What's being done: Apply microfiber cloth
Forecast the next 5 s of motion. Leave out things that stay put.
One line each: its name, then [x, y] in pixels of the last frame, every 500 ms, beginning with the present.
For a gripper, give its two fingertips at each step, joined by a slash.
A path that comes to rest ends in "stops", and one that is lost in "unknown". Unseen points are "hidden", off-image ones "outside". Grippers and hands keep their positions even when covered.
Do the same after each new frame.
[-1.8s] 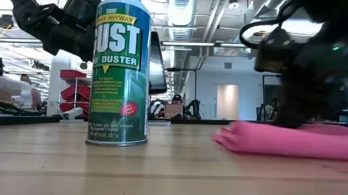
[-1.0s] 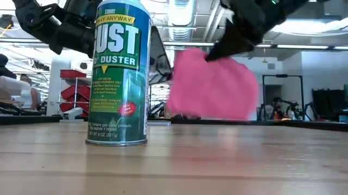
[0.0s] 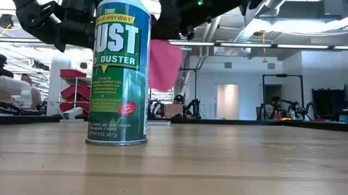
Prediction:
pink microfiber cloth: [152, 64] [155, 52] [160, 36] [173, 39] [179, 51] [169, 51] [166, 44] [164, 38] [161, 34] [166, 57] [170, 76]
phone in pink case: [150, 44] [151, 44] [152, 40] [154, 37] [154, 39] [154, 42] [153, 40] [153, 40] [152, 40] [154, 37] [154, 32]
left gripper: [141, 47]/[138, 51] [142, 45]/[138, 50] [144, 42]/[141, 46] [149, 40]/[145, 44] [151, 42]/[147, 46] [149, 44]/[145, 48] [148, 42]/[144, 46] [147, 41]/[143, 46] [147, 41]/[143, 45] [148, 39]/[144, 43] [149, 34]/[145, 38]
right gripper: [146, 37]/[148, 34] [147, 29]/[149, 25] [152, 18]/[155, 15] [166, 26]/[168, 22] [172, 36]/[173, 33] [161, 31]/[164, 28] [157, 26]/[160, 23] [154, 20]/[156, 17] [152, 16]/[155, 13] [158, 38]/[161, 35] [166, 57]/[169, 54]

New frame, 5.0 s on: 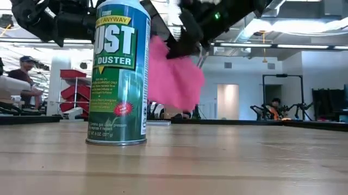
pink microfiber cloth: [170, 76] [219, 101] [270, 105] [256, 118] [251, 121] [251, 127] stops
phone in pink case: [154, 32] [150, 31] [150, 35] [150, 35] [148, 40] [147, 46] [141, 35] [135, 24] [139, 18] [142, 11] [144, 3]
left gripper: [149, 34]/[145, 38] [147, 35]/[143, 39] [146, 37]/[142, 42] [145, 38]/[141, 42] [143, 42]/[139, 47] [139, 48]/[136, 52] [134, 35]/[131, 39] [128, 23]/[126, 28] [132, 16]/[130, 21] [135, 7]/[133, 12] [136, 1]/[134, 5]
right gripper: [166, 57]/[169, 54] [209, 79]/[212, 76] [250, 76]/[256, 73] [244, 107]/[248, 105] [224, 92]/[227, 91] [205, 70]/[206, 72] [200, 60]/[201, 64] [195, 38]/[194, 47] [192, 18]/[191, 33] [177, 8]/[176, 25] [155, 0]/[153, 13]

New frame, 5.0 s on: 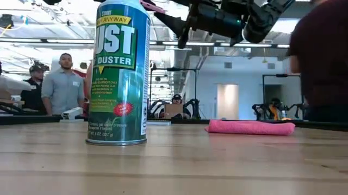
phone in pink case: [144, 3] [145, 3] [151, 2] [152, 1] [171, 5] [202, 21] [222, 33] [225, 31] stops
left gripper: [136, 1]/[134, 5] [136, 1]/[134, 5] [139, 1]/[137, 4] outside outside outside outside [132, 2]/[123, 4] [134, 2]/[119, 6] [132, 1]/[119, 4] outside
right gripper: [155, 0]/[153, 13] [153, 3]/[152, 10] [153, 11]/[151, 19] [156, 7]/[155, 13] [175, 11]/[176, 15] [207, 30]/[208, 33] [226, 40]/[228, 42] [228, 38]/[230, 40] stops

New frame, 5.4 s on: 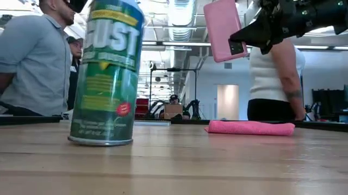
phone in pink case: [225, 31] [225, 31] [225, 31] [225, 31] [226, 31] [226, 32] [214, 38] [199, 44] [185, 51] [176, 50] [166, 49]
air duster can: [109, 68] [113, 69] [113, 69] [114, 69] [115, 69] [116, 69] stops
right gripper: [229, 37]/[231, 39] [229, 37]/[231, 39] [229, 37]/[231, 39] [229, 37]/[231, 39] [230, 38]/[231, 40] [230, 39]/[232, 41] [218, 45]/[219, 47] [202, 52]/[204, 54] [187, 59]/[189, 62] [177, 58]/[179, 61] [167, 57]/[169, 60]

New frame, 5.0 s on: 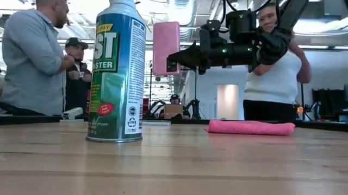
phone in pink case: [166, 49] [166, 50] [167, 51] [167, 53] [168, 54] [167, 54] [167, 57] [171, 62] stops
right gripper: [167, 57]/[169, 60] [167, 58]/[169, 60] [168, 59]/[170, 62] [169, 61]/[170, 63] [169, 62]/[171, 64] [169, 62]/[171, 64] [169, 64]/[171, 67] [172, 70]/[174, 73] stops

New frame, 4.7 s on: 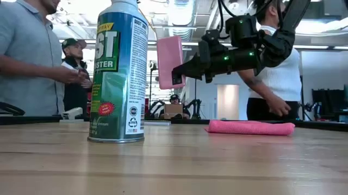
pink microfiber cloth: [251, 128] [251, 128] [251, 128] [251, 128] [251, 128] [251, 128] [251, 128] [251, 128] [251, 128] [250, 128] [244, 121]
phone in pink case: [171, 62] [171, 62] [174, 58] [190, 52] [220, 55] [222, 59] stops
air duster can: [120, 69] [121, 69] [125, 69] [126, 69] stops
left gripper: outside outside outside [163, 3]/[159, 5] [191, 34]/[188, 35] [208, 63]/[201, 64] [217, 77]/[210, 78] [225, 90]/[218, 92] [233, 103]/[226, 105] [238, 120]/[232, 122] [236, 115]/[231, 117]
right gripper: [172, 70]/[174, 73] [172, 70]/[174, 73] [176, 65]/[178, 68] [194, 58]/[196, 61] [222, 62]/[224, 64] [224, 65]/[226, 68] stops

